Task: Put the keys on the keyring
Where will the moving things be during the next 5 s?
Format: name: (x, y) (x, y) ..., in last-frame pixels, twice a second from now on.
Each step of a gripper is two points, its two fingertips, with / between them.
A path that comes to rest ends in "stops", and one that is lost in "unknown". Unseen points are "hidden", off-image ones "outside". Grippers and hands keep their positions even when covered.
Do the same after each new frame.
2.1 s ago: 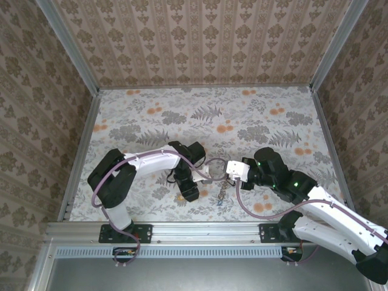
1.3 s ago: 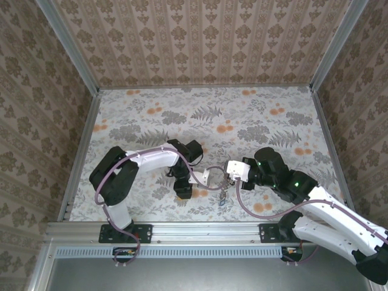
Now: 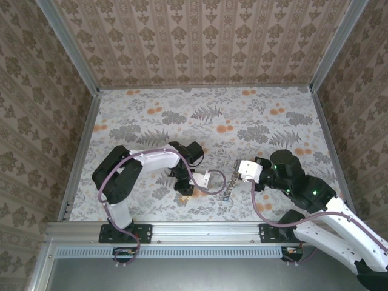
large metal keyring with small rings: (233, 178) (233, 178) (233, 179) (233, 180) (234, 180) (234, 180) (234, 180) (234, 180) (230, 181) (225, 183) (219, 184)
key with yellow tag: (184, 198) (179, 199) (178, 199) (178, 199) (177, 199) (175, 198) (175, 197) (175, 197) (181, 190) (188, 181) (195, 173)
key with blue tag: (226, 198) (225, 199) (223, 201) (224, 201) (226, 201) (228, 202) (228, 202) (227, 201) (223, 202) (217, 203) (211, 204)
robot's left gripper: (190, 193)/(190, 195) (187, 192)/(186, 198) (186, 193)/(185, 198) (184, 192)/(183, 197) (180, 195)/(180, 196) (180, 189)/(180, 193) (178, 183)/(178, 191) (178, 186)/(179, 192) (179, 192)/(179, 194) (183, 189)/(183, 189) (195, 175)/(195, 175)
robot's right gripper: (238, 168)/(238, 168) (239, 168)/(239, 168) (239, 169)/(239, 169) (239, 170)/(239, 170) (239, 171)/(239, 171) (239, 171)/(239, 171) (239, 171)/(239, 171) (239, 171)/(239, 171) (239, 171)/(239, 171) (239, 172)/(239, 172) (226, 176)/(226, 176)

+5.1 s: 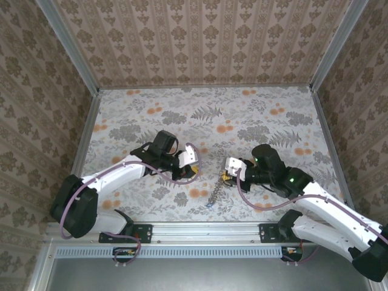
large metal keyring with small rings: (218, 184) (216, 181) (213, 179) (212, 176) stops
key with yellow tag: (196, 171) (201, 170) (205, 170) (206, 171) (207, 171) (208, 172) (210, 172) (212, 170) stops
robot's left gripper: (197, 172)/(197, 173) (200, 167)/(200, 168) (204, 167)/(204, 168) (205, 168)/(205, 169) (206, 170)/(206, 170) (205, 173)/(205, 174) (207, 170)/(207, 171) (206, 165)/(206, 173) (208, 164)/(207, 172) (208, 163)/(208, 166) (209, 161)/(209, 166)
robot's right gripper: (223, 176)/(223, 176) (218, 175)/(218, 175) (211, 174)/(211, 174) (211, 173)/(211, 173) (211, 174)/(211, 174) (212, 173)/(212, 173) (213, 170)/(213, 170) (215, 166)/(215, 166) stops

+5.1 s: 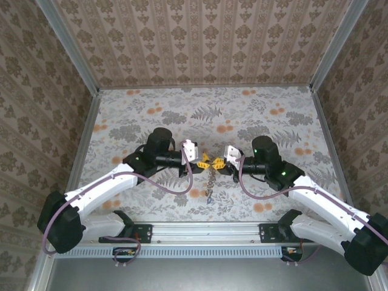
robot's right gripper: (213, 165)/(213, 165) (212, 163)/(212, 163) (213, 167)/(214, 164) (214, 169)/(215, 164) (213, 169)/(213, 169) (210, 169)/(210, 169) (211, 168)/(211, 167) (212, 171)/(213, 166) (212, 173)/(212, 168) (210, 170)/(210, 170) (212, 168)/(212, 168)

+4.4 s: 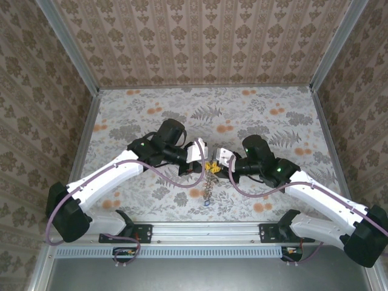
large metal keyring with small rings: (210, 176) (210, 176) (210, 175) (210, 178) (210, 177) (208, 176) (207, 176) (207, 175) (207, 175) (206, 175) (206, 169)
key with blue tag: (207, 202) (206, 200) (205, 198) (213, 206) (211, 204) (203, 201) (202, 201) (201, 201) (199, 201) (199, 202) (209, 196)
robot's left gripper: (209, 167)/(209, 168) (210, 165)/(209, 169) (209, 166)/(209, 166) (208, 169)/(208, 170) (208, 169)/(208, 170) (209, 168)/(209, 168) (208, 168)/(208, 169) (209, 171)/(209, 172) (208, 171)/(208, 172) (207, 169)/(207, 169) (204, 161)/(204, 161)

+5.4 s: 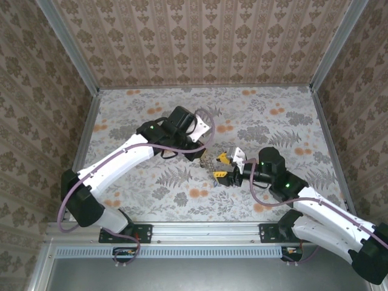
large metal keyring with small rings: (205, 160) (196, 160) (199, 161) (204, 161) (203, 158) (206, 159) (207, 160) (207, 158) (198, 170) (197, 178) (202, 176)
key with yellow tag: (202, 162) (195, 157) (199, 158) (201, 158) (202, 158) (202, 157) (202, 158) (204, 159) hidden hidden hidden
key with blue tag: (215, 182) (206, 172) (194, 176) (204, 180) (193, 178) (199, 181) (204, 182) (200, 170) (188, 182) (190, 199) (198, 197)
robot's left gripper: (203, 152)/(203, 152) (193, 151)/(193, 151) (198, 155)/(198, 154) (201, 155)/(201, 154) (203, 154)/(203, 154) (203, 153)/(204, 152) (202, 154)/(203, 154) (203, 154)/(204, 154) (196, 163)/(196, 164) (199, 168)/(199, 168) (203, 167)/(203, 167)
robot's right gripper: (212, 173)/(217, 160) (205, 179)/(209, 166) (199, 169)/(205, 157) (202, 159)/(204, 155) (207, 158)/(207, 157) (211, 158)/(212, 155) (217, 162)/(220, 153) (219, 155)/(223, 146) (220, 165)/(222, 155) (208, 173)/(209, 167) (204, 170)/(205, 164)

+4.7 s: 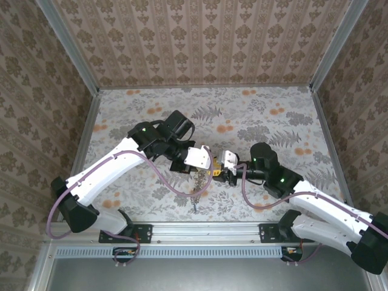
large metal keyring with small rings: (199, 180) (203, 173) (207, 173) (206, 173) (205, 175) (204, 176) (203, 175) (202, 173) (205, 175) stops
key with blue tag: (195, 207) (199, 190) (205, 200) (197, 199) (202, 200) (200, 201) (197, 200) (198, 193) (200, 201) (202, 200) (204, 202)
robot's left gripper: (200, 168)/(200, 168) (204, 166)/(204, 167) (205, 162)/(203, 169) (201, 154)/(200, 164) (206, 155)/(206, 164) (206, 161)/(205, 166) (204, 164)/(204, 165) (203, 162)/(203, 162) (203, 167)/(203, 167) (204, 167)/(204, 167) (198, 160)/(198, 171)
robot's right gripper: (206, 171)/(207, 165) (204, 168)/(204, 165) (207, 166)/(207, 166) (208, 165)/(208, 165) (208, 166)/(208, 166) (207, 166)/(207, 166) (207, 166)/(207, 166) (208, 168)/(210, 162) (206, 168)/(208, 162) (207, 168)/(207, 165) (210, 164)/(210, 164)

